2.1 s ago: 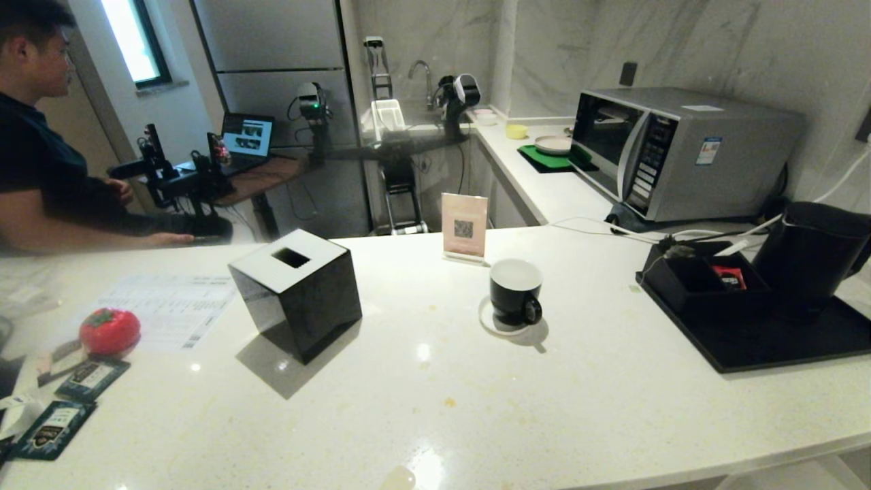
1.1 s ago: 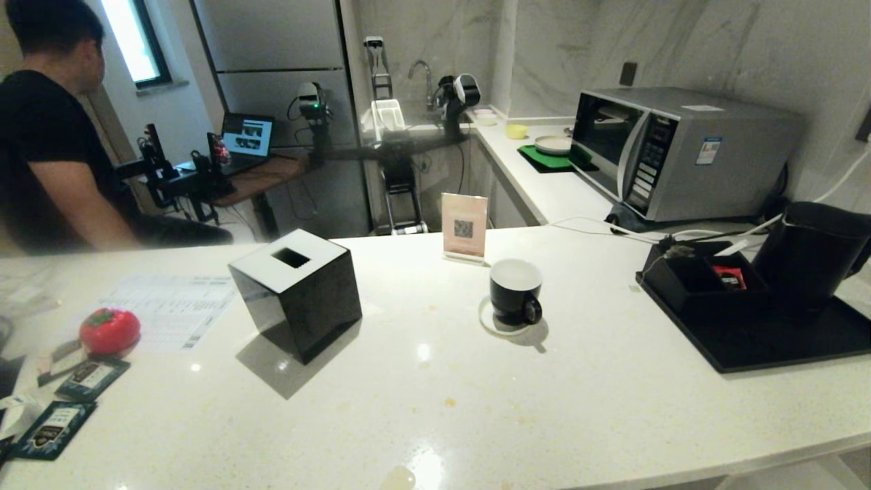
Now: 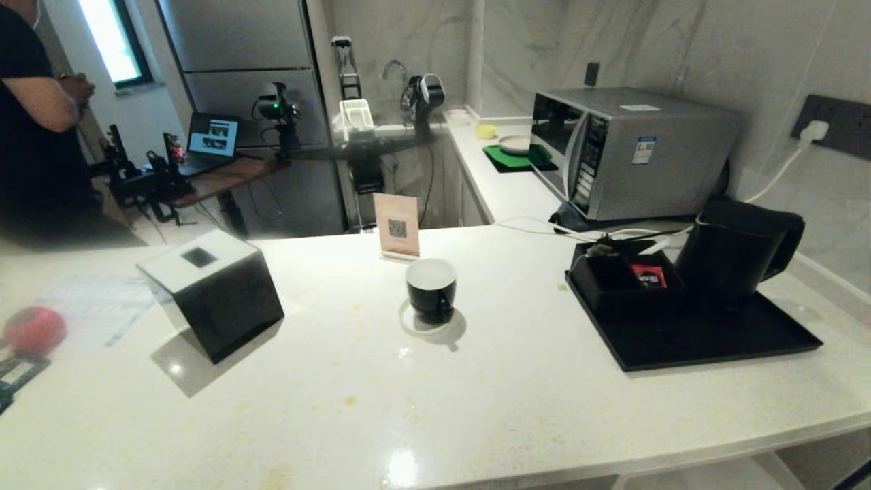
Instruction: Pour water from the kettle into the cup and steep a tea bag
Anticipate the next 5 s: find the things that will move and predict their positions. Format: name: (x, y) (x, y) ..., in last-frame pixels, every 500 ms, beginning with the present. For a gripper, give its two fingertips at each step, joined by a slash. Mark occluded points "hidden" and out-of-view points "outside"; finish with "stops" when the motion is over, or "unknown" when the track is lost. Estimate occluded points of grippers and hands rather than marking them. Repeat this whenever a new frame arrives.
black electric kettle: (732, 255) (696, 254) (660, 253) (641, 253) stops
robot's right gripper: outside outside outside outside outside outside outside outside (800, 314)/(802, 314) (730, 276)/(759, 279) (704, 264)/(757, 271)

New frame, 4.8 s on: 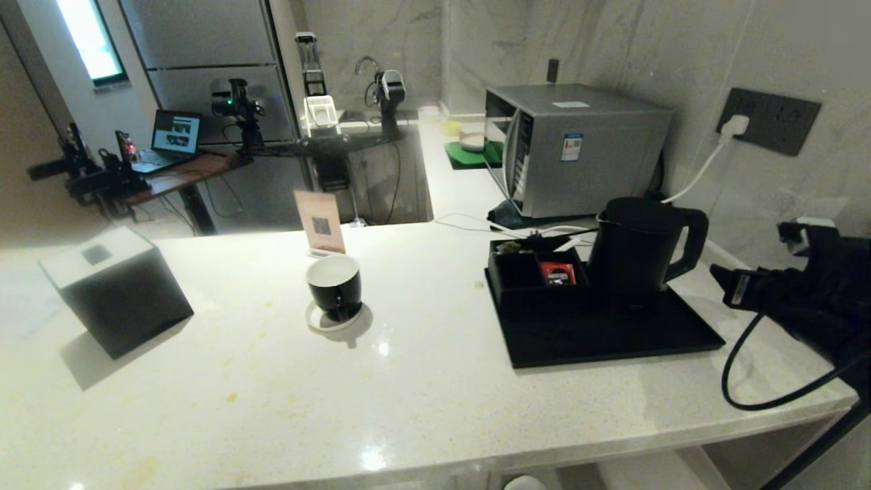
robot's right gripper: (713, 268)/(759, 274) (694, 259)/(752, 266) (683, 249)/(744, 256) (676, 238)/(736, 242) (678, 232)/(738, 238) (675, 228)/(734, 233) (671, 225)/(729, 230) (679, 222)/(714, 225) (689, 223)/(703, 224) (687, 221)/(702, 222) (698, 217)/(714, 219)

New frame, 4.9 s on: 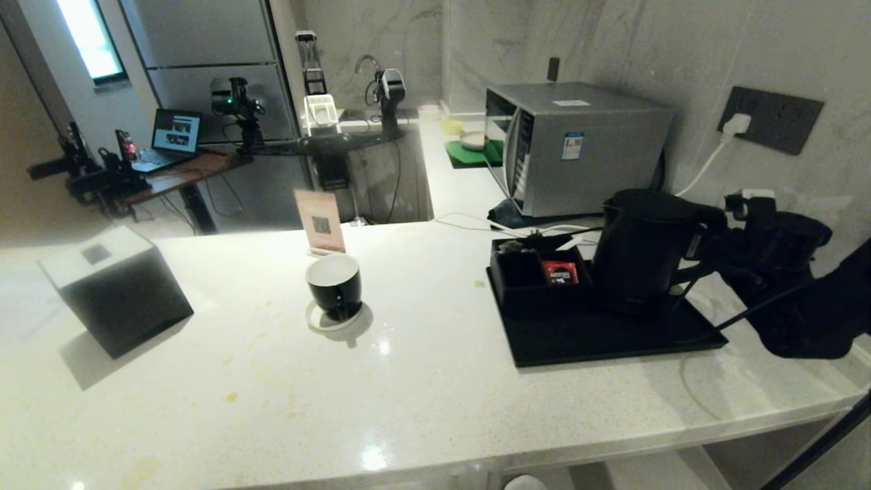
black electric kettle: (652, 249) (667, 244) (694, 255) (711, 269) (716, 265) (721, 263) (725, 267) (728, 276) (728, 282) (728, 288) (728, 289)
robot's right gripper: (696, 218)/(711, 220) (715, 213)/(732, 215) (746, 221)/(764, 223) (760, 227)/(780, 229) (771, 222)/(792, 224) (775, 218)/(796, 220) (778, 219)/(799, 221) (785, 234)/(807, 236) stops

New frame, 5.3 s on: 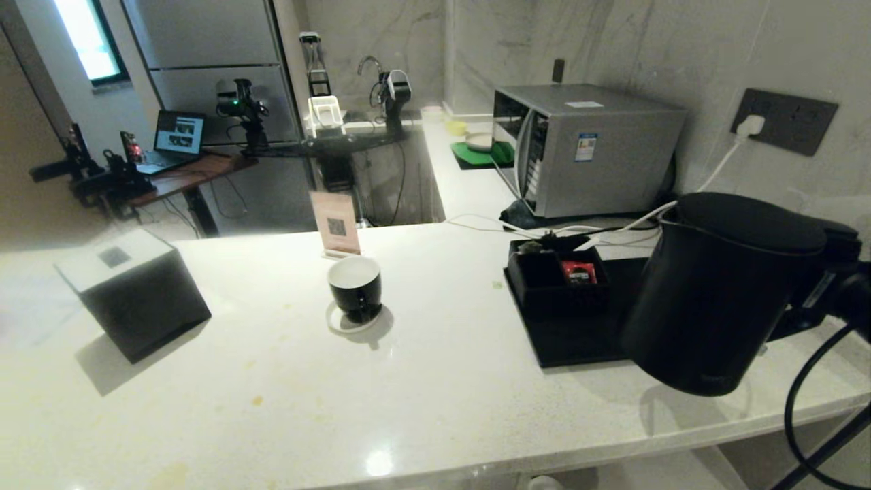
black electric kettle: (728, 290) (727, 294) (729, 295) (728, 291) (727, 287) (724, 280) (718, 271) (712, 262) (696, 255) (672, 252) (648, 249)
robot's right gripper: (784, 240)/(805, 242) (785, 244)/(807, 246) (787, 244)/(809, 246) (786, 244)/(808, 246) (785, 242)/(807, 244) (784, 230)/(806, 232) (780, 224)/(802, 225) (774, 207)/(796, 208) (752, 203)/(773, 203) (714, 199)/(733, 197) (683, 191)/(701, 187)

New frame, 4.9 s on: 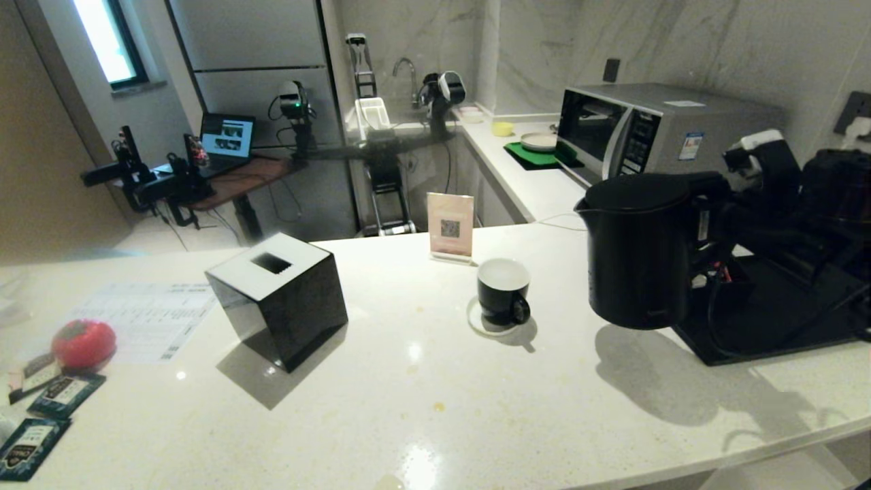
black electric kettle: (651, 249) (629, 247) (610, 249) (593, 243) (588, 243) (587, 246) (586, 247) (589, 245) (586, 244) stops
robot's right gripper: (687, 192)/(705, 188) (661, 189)/(677, 183) (640, 189)/(655, 182) (620, 182)/(635, 174) (613, 180)/(627, 171) (609, 182)/(622, 172) (604, 179)/(617, 168) (602, 176)/(614, 165) (595, 179)/(606, 167) stops

